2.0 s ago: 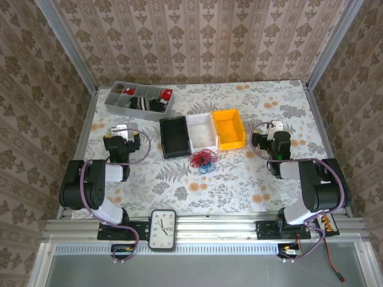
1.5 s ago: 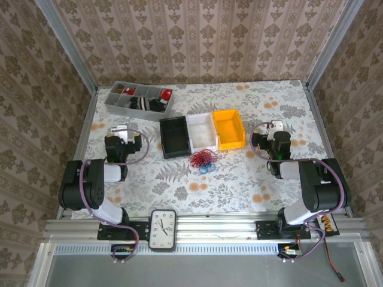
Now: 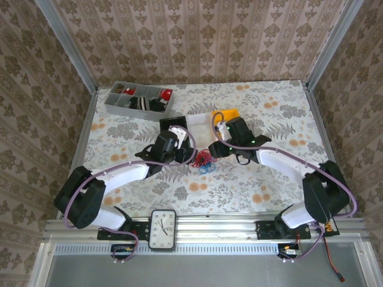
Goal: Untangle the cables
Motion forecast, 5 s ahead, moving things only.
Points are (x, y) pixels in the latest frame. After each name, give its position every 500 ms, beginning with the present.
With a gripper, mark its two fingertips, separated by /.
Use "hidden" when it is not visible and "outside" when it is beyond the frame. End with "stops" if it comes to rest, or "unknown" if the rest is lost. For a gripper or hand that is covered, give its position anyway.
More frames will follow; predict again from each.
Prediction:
red cable: (205, 157) (205, 157) (205, 157) (207, 160) (210, 158) (217, 152) (244, 143) (256, 140) (245, 129) (233, 120) (226, 129)
red cable: (203, 158) (203, 158) (203, 158) (205, 161) (207, 162) (204, 161) (197, 160) (187, 160) (183, 160) stops
red cable: (200, 158) (200, 158) (200, 158) (202, 160) (204, 161) (201, 161) (194, 161) (184, 161) (180, 161) stops
red cable: (198, 160) (198, 160) (198, 160) (200, 161) (202, 162) (199, 162) (192, 162) (183, 161) (179, 161) stops
blue cable: (206, 167) (206, 167) (206, 167) (206, 171) (208, 171) (208, 169) (201, 168) (191, 168) (186, 169) stops
black cable: (204, 160) (204, 160) (204, 160) (205, 163) (206, 164) (204, 163) (197, 163) (186, 163) (182, 163) stops
robot's left gripper: (175, 142)/(193, 149) (172, 138)/(190, 144) (180, 140)/(197, 149) (193, 152)/(204, 162) (199, 159)/(200, 160) (193, 163)/(193, 163) (186, 164)/(186, 164) (170, 165)/(171, 165) stops
robot's right gripper: (211, 149)/(220, 145) (206, 150)/(213, 147) (211, 153)/(211, 153) (212, 162)/(212, 162) (215, 153)/(215, 153) (233, 134)/(233, 134) (263, 124)/(263, 124) (286, 121)/(286, 121) (258, 97)/(258, 97) (249, 94)/(249, 94) (241, 104)/(241, 104)

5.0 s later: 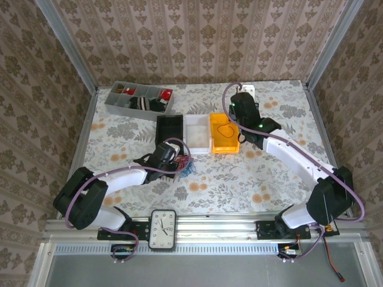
red cable: (183, 160) (183, 160) (185, 160) (187, 159) (196, 157) (198, 159) (198, 160) (197, 160) (200, 160) (203, 161) (206, 161)
red cable: (180, 161) (181, 161) (183, 160) (186, 159) (193, 156) (195, 158) (195, 159) (194, 160) (196, 160) (198, 160) (200, 160)
red cable: (179, 161) (180, 161) (182, 161) (184, 159) (192, 157) (194, 158) (194, 160) (193, 161) (195, 161) (196, 161) (198, 161)
blue cable: (187, 169) (187, 169) (189, 169) (190, 168) (196, 166) (198, 167) (199, 168) (199, 170) (202, 170) (204, 170) (207, 170)
black cable: (182, 163) (183, 163) (185, 163) (187, 162) (195, 160) (197, 161) (197, 162) (196, 163) (199, 163) (201, 163) (203, 163)
robot's left gripper: (173, 165)/(173, 165) (173, 164)/(173, 164) (173, 164)/(173, 164) (175, 162)/(176, 162) (186, 156)/(186, 156) (188, 156)/(188, 156) (189, 160)/(189, 160) (189, 161)/(189, 161) (189, 162)/(189, 162) (181, 155)/(191, 161) (195, 162)/(202, 168)
robot's right gripper: (241, 104)/(241, 104) (234, 121)/(234, 121) (224, 128)/(224, 128) (227, 127)/(227, 127) (233, 125)/(235, 125) (233, 122)/(240, 123) (205, 149)/(212, 148) (200, 158)/(206, 156) (204, 163)/(204, 163) (212, 161)/(212, 161) (213, 158)/(213, 158)

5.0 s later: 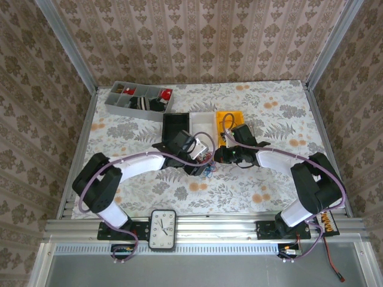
white bin: (203, 132) (203, 132) (203, 132) (203, 132) (203, 132) (203, 132) (203, 132) (202, 129) (200, 124) stops
yellow bin: (231, 131) (231, 131) (231, 131) (231, 131) (231, 131) (231, 131) (231, 131) (229, 127) (226, 119) stops
red cable: (230, 130) (230, 130) (230, 130) (230, 130) (230, 130) (230, 130) (230, 130) (228, 126) (224, 119) stops
red cable: (206, 161) (208, 160) (210, 158) (202, 158) (199, 158) (198, 157) (196, 157) (199, 154) (197, 148) (202, 150) (205, 150)
red cable: (200, 160) (199, 161) (202, 160) (197, 158) (195, 157) (194, 156) (192, 156) (195, 154) (193, 148) (197, 149) (200, 149)
red cable: (198, 161) (195, 162) (200, 160) (195, 158) (194, 158) (193, 157) (191, 157) (194, 155) (192, 148) (196, 150) (199, 150)
blue cable: (207, 170) (206, 170) (203, 171) (196, 170) (194, 169) (194, 170) (193, 170) (193, 167) (194, 162) (194, 159) (197, 155)
black cable: (203, 163) (204, 164) (205, 164) (198, 163) (195, 162) (195, 162) (193, 161) (196, 158) (196, 153) (199, 153) (202, 152)
robot's left gripper: (195, 163)/(202, 169) (203, 162)/(207, 166) (201, 164)/(201, 164) (189, 163)/(189, 163) (190, 163)/(190, 163) (190, 163)/(190, 163) (179, 162)/(186, 166) (186, 166)/(192, 170) (185, 155)/(193, 161) (191, 160)/(198, 167) (191, 162)/(191, 162)
robot's right gripper: (213, 158)/(213, 158) (213, 155)/(213, 155) (224, 155)/(224, 155) (245, 157)/(246, 157) (209, 151)/(213, 151) (204, 154)/(205, 154) (203, 153)/(203, 153) (202, 149)/(202, 149) (204, 144)/(204, 144) (205, 147)/(205, 147) (209, 146)/(209, 146)

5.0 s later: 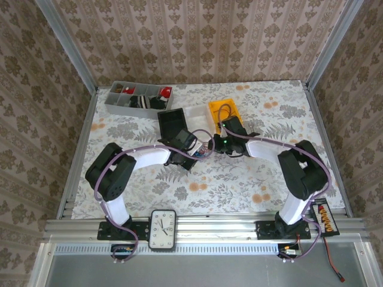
red cable: (205, 150) (230, 154) (238, 155) (236, 155) (235, 155) (239, 157) (244, 158) (248, 158) (251, 157) (238, 151) (238, 144)
red cable: (200, 149) (214, 148) (222, 148) (221, 148) (222, 150) (223, 151) (220, 153) (210, 150) (203, 150) (202, 152) (199, 152)
red cable: (199, 150) (212, 148) (220, 147) (219, 147) (220, 150) (218, 151) (206, 154) (188, 152) (177, 150) (183, 153) (185, 154)
blue cable: (197, 155) (197, 156) (188, 154) (184, 158) (183, 159) (183, 159) (178, 162) (169, 167) (159, 171) (157, 174) (157, 175)
black cable: (202, 152) (220, 156) (232, 157) (228, 157) (227, 158) (231, 160) (237, 159) (239, 156) (239, 155) (227, 153) (224, 152)
robot's left gripper: (191, 161)/(191, 162) (181, 158)/(181, 158) (174, 157)/(174, 157) (203, 145)/(212, 152) (214, 143)/(223, 150) (221, 149)/(221, 149) (204, 158)/(204, 158) (182, 151)/(182, 151) (169, 148)/(169, 148) (181, 150)/(182, 151) (174, 152)/(174, 152)
robot's right gripper: (209, 146)/(209, 146) (245, 153)/(245, 153) (254, 155)/(254, 155) (245, 155)/(245, 155) (243, 155)/(243, 155) (246, 155)/(246, 155) (262, 155)/(262, 155) (263, 155)/(263, 155) (268, 155)/(268, 155) (247, 146)/(247, 146) (260, 131)/(260, 131)

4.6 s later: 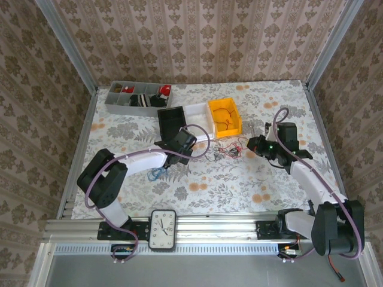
red cable: (234, 149) (239, 143) (245, 136) (247, 130) (237, 124) (227, 118) stops
red cable: (202, 152) (198, 152) (195, 152) (193, 152) (192, 153) (191, 153) (193, 155) (193, 155) (200, 153) (210, 148) (227, 143)
red cable: (186, 154) (185, 154) (185, 155) (185, 155) (185, 156) (185, 156) (188, 158) (188, 158) (195, 154) (206, 148) (226, 144)
black cable: (224, 152) (224, 152) (224, 152) (224, 151) (224, 152) (224, 152) (224, 154) (224, 154) (226, 154) (229, 154) (238, 153)
robot's left gripper: (181, 151)/(182, 151) (171, 153)/(171, 153) (170, 155)/(170, 155) (180, 154)/(180, 154) (178, 152)/(178, 152) (183, 154)/(183, 154) (173, 143)/(185, 147) (166, 148)/(179, 151) (168, 154)/(179, 156) (178, 158)/(178, 158) (181, 158)/(187, 161)
robot's right gripper: (247, 143)/(247, 143) (266, 131)/(266, 131) (281, 136)/(281, 136) (255, 121)/(255, 121) (235, 100)/(235, 100) (229, 109)/(239, 112) (206, 144)/(216, 143) (201, 146)/(211, 146) (205, 148)/(206, 148) (221, 140)/(221, 140) (231, 135)/(231, 135)

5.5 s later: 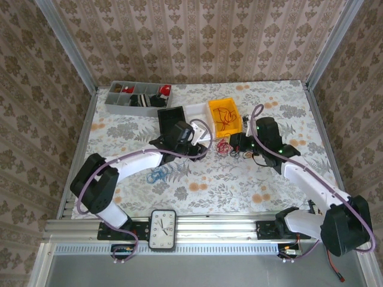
red cable: (224, 147) (225, 148) (230, 144) (240, 136) (246, 129) (255, 126) (266, 124) (277, 122) (283, 124) hidden (243, 96)
red cable: (223, 148) (224, 149) (224, 149) (222, 151) (220, 151) (211, 157) (204, 161) (202, 161) (200, 160) (195, 158) (191, 158)
black cable: (238, 154) (238, 154) (238, 154) (238, 153) (236, 153) (227, 155) (221, 158) (219, 160) (217, 159) (215, 158) (212, 157)
robot's left gripper: (198, 145)/(205, 150) (213, 148)/(219, 154) (227, 146)/(228, 147) (225, 146)/(226, 147) (223, 148)/(223, 148) (210, 154)/(210, 154) (200, 158)/(200, 158) (198, 157)/(198, 158) (196, 156)/(196, 156) (192, 154)/(197, 157) (188, 129)/(202, 134)
robot's right gripper: (229, 138)/(229, 138) (228, 139)/(228, 139) (232, 134)/(232, 134) (251, 122)/(251, 122) (263, 113)/(263, 113) (280, 109)/(280, 109) (300, 107)/(300, 107) (325, 104)/(325, 104) (346, 110)/(346, 110) (322, 101)/(322, 101) (270, 89)/(270, 89)

